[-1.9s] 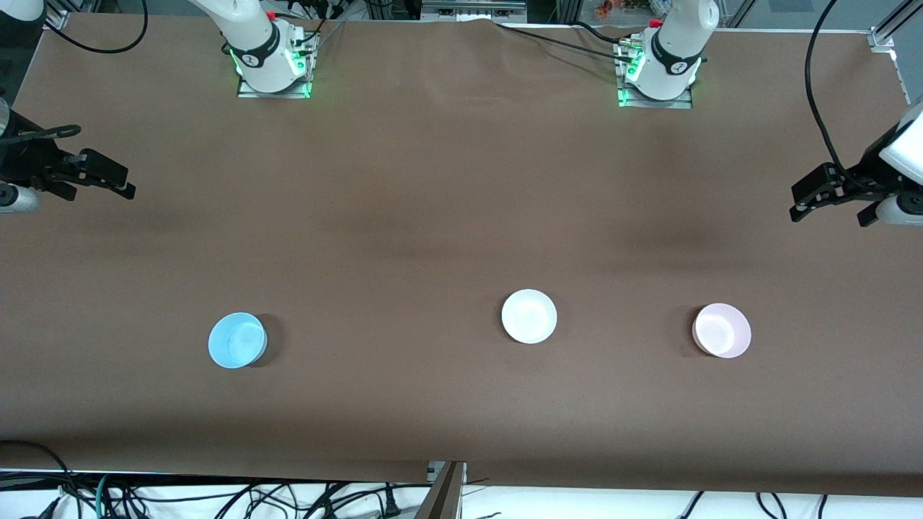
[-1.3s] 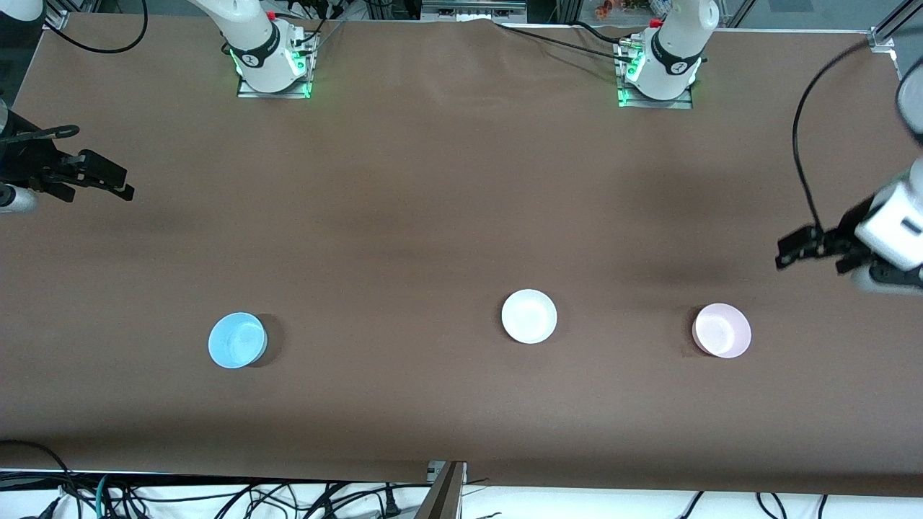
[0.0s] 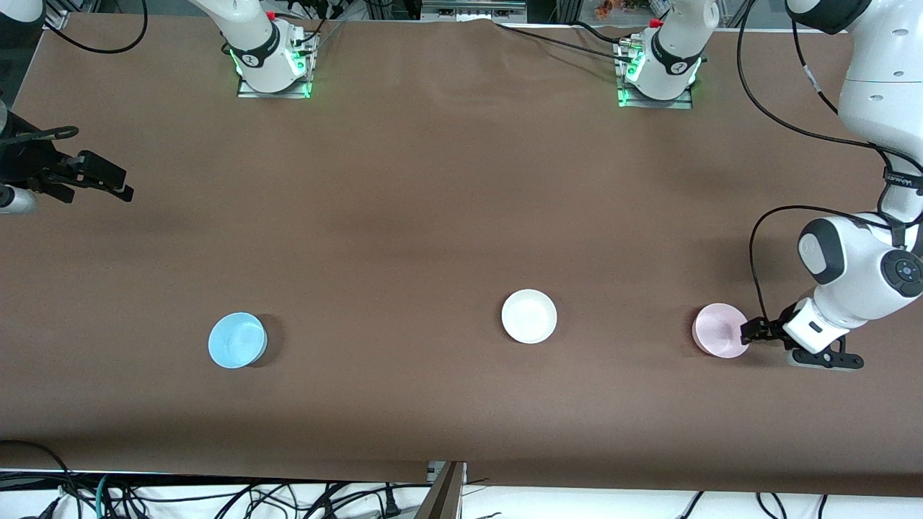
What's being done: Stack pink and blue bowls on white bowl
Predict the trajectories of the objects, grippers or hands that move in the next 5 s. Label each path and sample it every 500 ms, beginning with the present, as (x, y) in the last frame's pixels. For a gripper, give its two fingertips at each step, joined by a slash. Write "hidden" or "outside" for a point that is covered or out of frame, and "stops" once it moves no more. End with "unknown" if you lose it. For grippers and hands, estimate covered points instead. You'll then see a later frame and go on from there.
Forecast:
pink bowl: (721, 330) (721, 330) (714, 336) (706, 341) (642, 333) (574, 316) (535, 308) (528, 311) stops
blue bowl: (238, 340) (238, 340) (238, 340) (238, 340) (238, 340) (238, 340) (238, 343) (238, 347) (245, 348) (256, 347) (290, 347)
robot's left gripper: (744, 342)/(784, 345) (733, 336)/(767, 339) (744, 339)/(751, 339) (737, 343)/(738, 343) (660, 331)/(661, 330) (574, 304)/(575, 303) (552, 302)/(553, 302) (543, 301)/(544, 301) (545, 302)/(546, 302) (542, 305)/(543, 305) (539, 307)/(541, 305)
robot's right gripper: (74, 197)/(128, 197) (74, 197)/(128, 197) (74, 197)/(128, 197) (63, 199)/(116, 201) (83, 244)/(134, 247) (151, 323)/(196, 324) (188, 354)/(227, 355) (204, 352)/(221, 353) (213, 352)/(214, 352) (231, 344)/(232, 344) (267, 339)/(268, 340)

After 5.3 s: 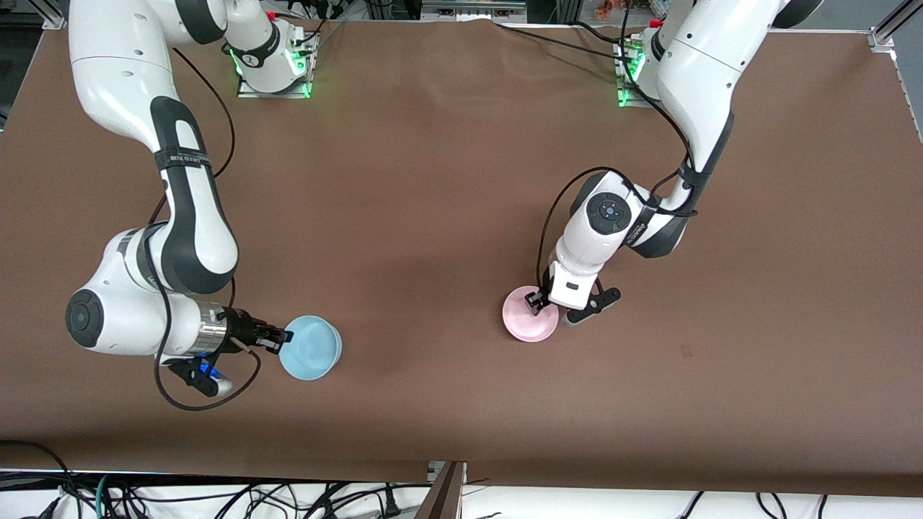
blue bowl: (310, 347) (329, 346) (370, 343) (455, 319) (507, 302) (540, 295) (536, 310) stops
robot's left gripper: (533, 312)/(549, 304) (532, 321)/(561, 304) (583, 329)/(614, 308) (695, 332)/(729, 316) (796, 324)/(832, 318) (801, 323)/(841, 319) (822, 294)/(873, 292) (806, 249)/(869, 250) (786, 273)/(844, 274) stops
robot's right gripper: (287, 336)/(288, 336) (310, 333)/(311, 334) (344, 330)/(345, 331) (437, 303)/(438, 304) (510, 263)/(511, 264) (523, 283)/(524, 283) (519, 297)/(520, 298) (517, 297)/(518, 298) (512, 293)/(523, 302) (468, 295)/(495, 315) (327, 295)/(368, 317)

